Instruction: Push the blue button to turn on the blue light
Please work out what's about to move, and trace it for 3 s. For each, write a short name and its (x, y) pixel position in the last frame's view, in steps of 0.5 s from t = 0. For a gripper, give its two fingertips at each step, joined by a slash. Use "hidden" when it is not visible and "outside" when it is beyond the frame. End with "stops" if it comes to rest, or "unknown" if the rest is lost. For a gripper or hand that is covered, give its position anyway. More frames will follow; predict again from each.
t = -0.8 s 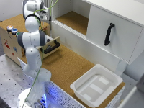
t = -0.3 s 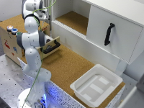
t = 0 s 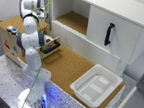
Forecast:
gripper: (40, 21)/(32, 21) (31, 22)/(23, 22) (24, 22)/(16, 23) (21, 22)/(14, 23) (17, 24)/(15, 24) (16, 25)/(16, 25) (16, 24)/(16, 24)

